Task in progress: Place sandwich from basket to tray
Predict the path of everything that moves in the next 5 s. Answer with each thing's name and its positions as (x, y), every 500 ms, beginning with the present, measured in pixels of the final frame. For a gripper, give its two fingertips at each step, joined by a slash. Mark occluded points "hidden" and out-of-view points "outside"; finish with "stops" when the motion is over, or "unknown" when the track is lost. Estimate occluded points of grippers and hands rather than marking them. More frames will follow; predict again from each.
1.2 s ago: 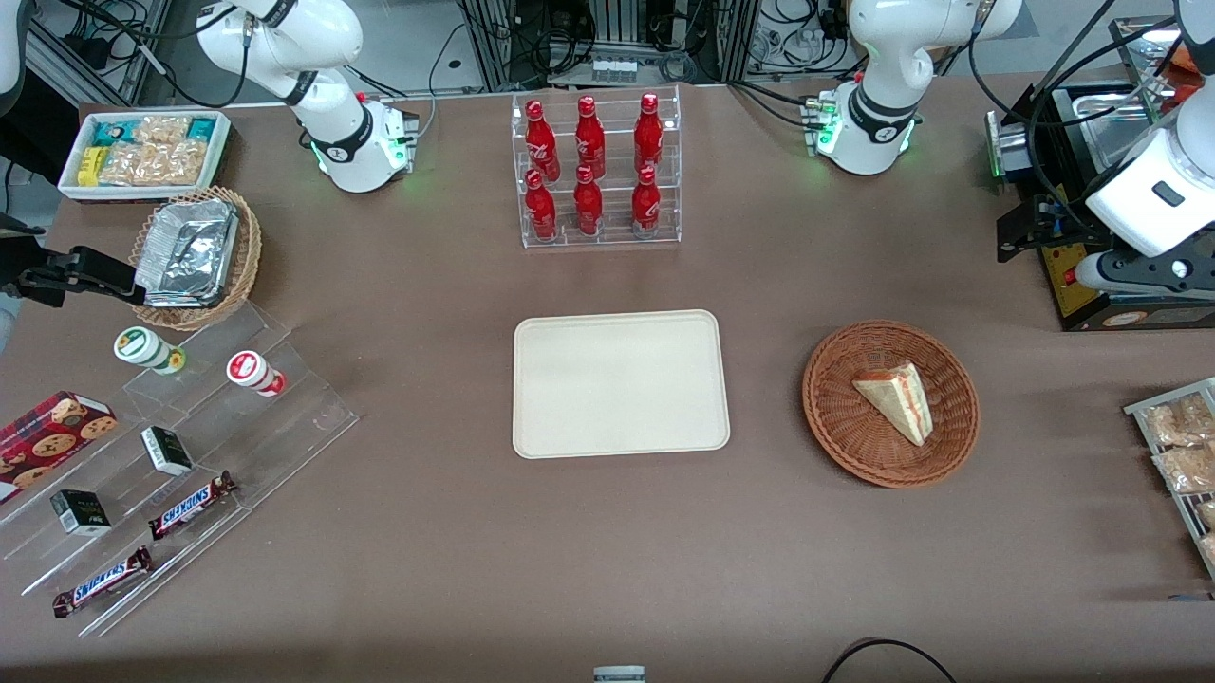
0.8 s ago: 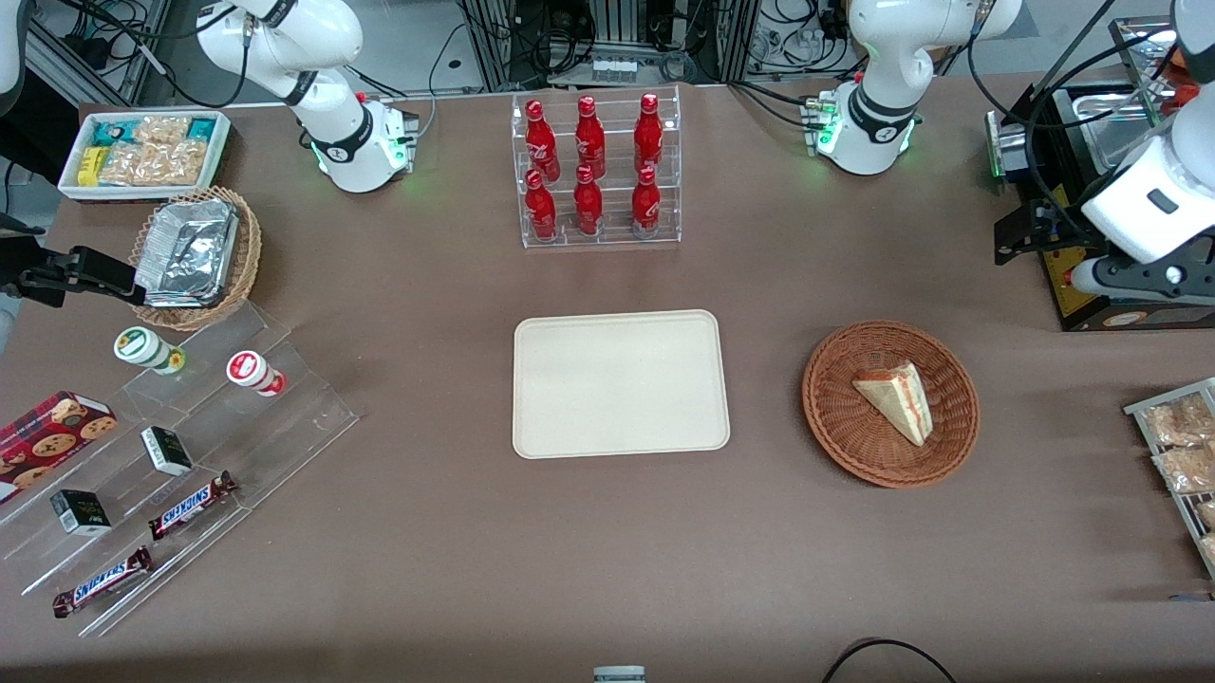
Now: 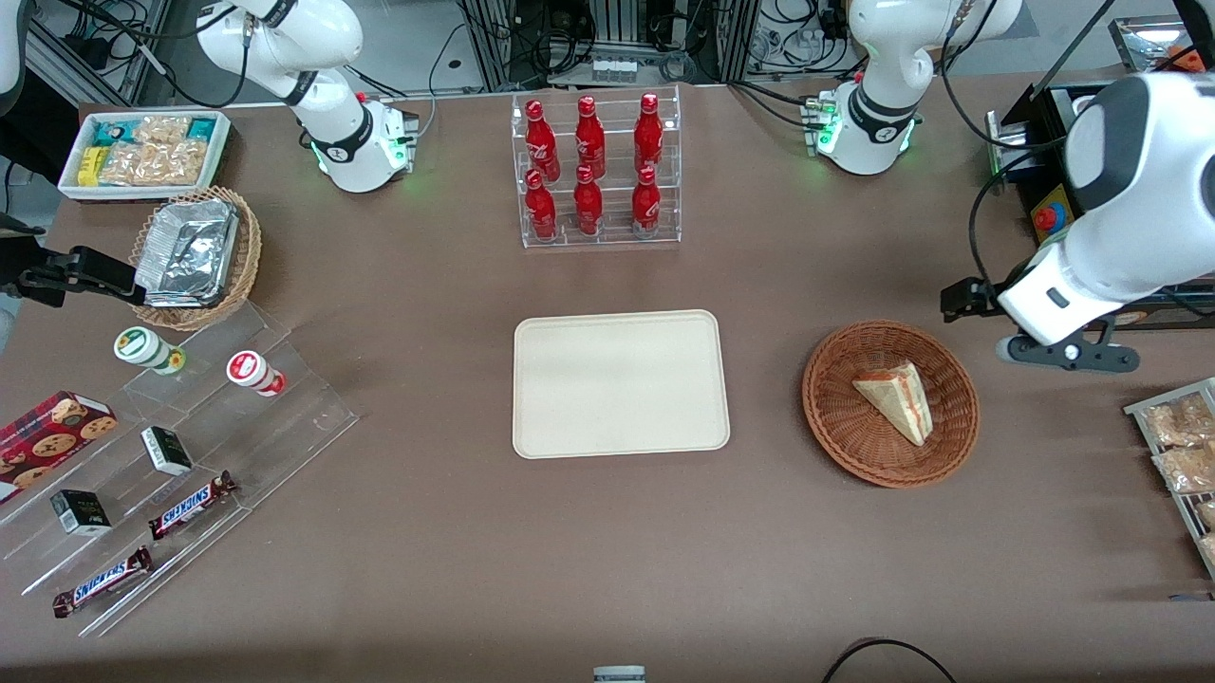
triangular sandwich: (898, 400) (898, 400) (898, 400) (898, 400) (898, 400) (898, 400) (898, 400) (903, 398) (888, 392) (796, 394) (691, 395)
gripper: (947, 318)/(1016, 325) (915, 346)/(977, 347) (910, 366)/(962, 348) (909, 388)/(943, 354) (896, 389)/(927, 353) (890, 391)/(920, 355) (883, 399)/(912, 365) (892, 387)/(904, 374) (896, 374)/(904, 369) (789, 378)/(798, 376) (687, 371)/(696, 369)

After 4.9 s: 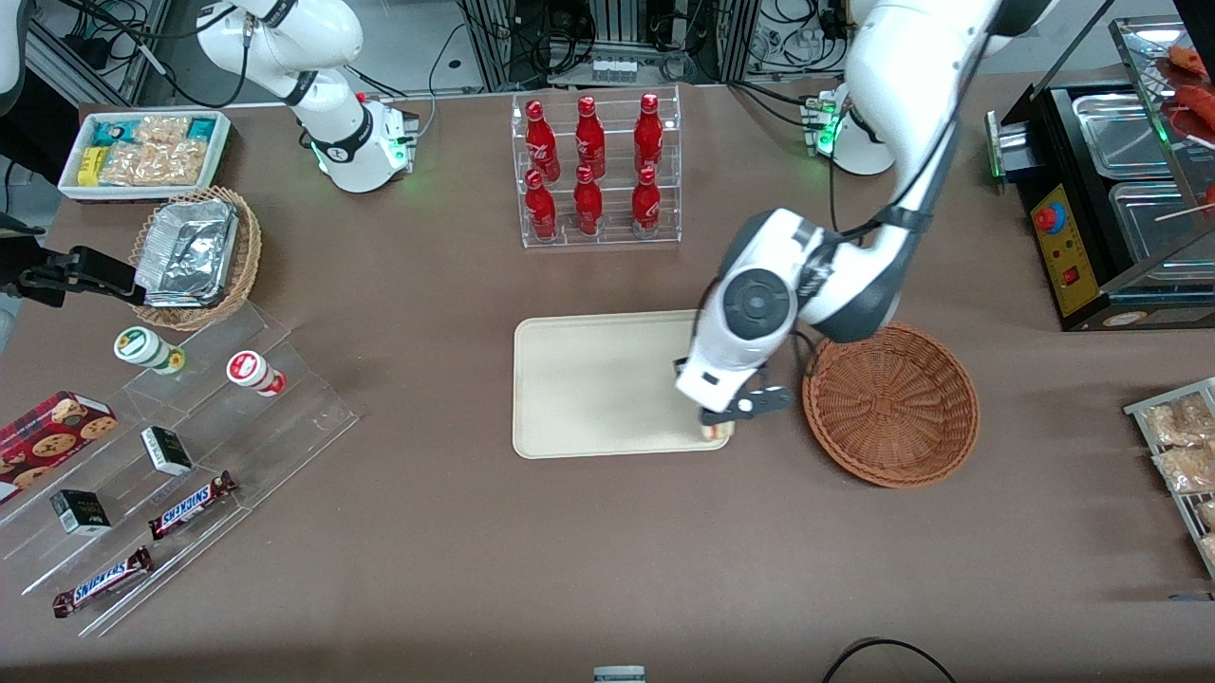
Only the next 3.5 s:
triangular sandwich: (710, 397) (645, 392) (633, 390) stops
gripper: (711, 373)/(720, 371) (627, 369)/(635, 367) (627, 371)/(634, 368) (621, 370)/(636, 364) (595, 380)/(645, 360) (676, 399)/(734, 378) (794, 396)/(858, 382) (897, 352)/(966, 348)

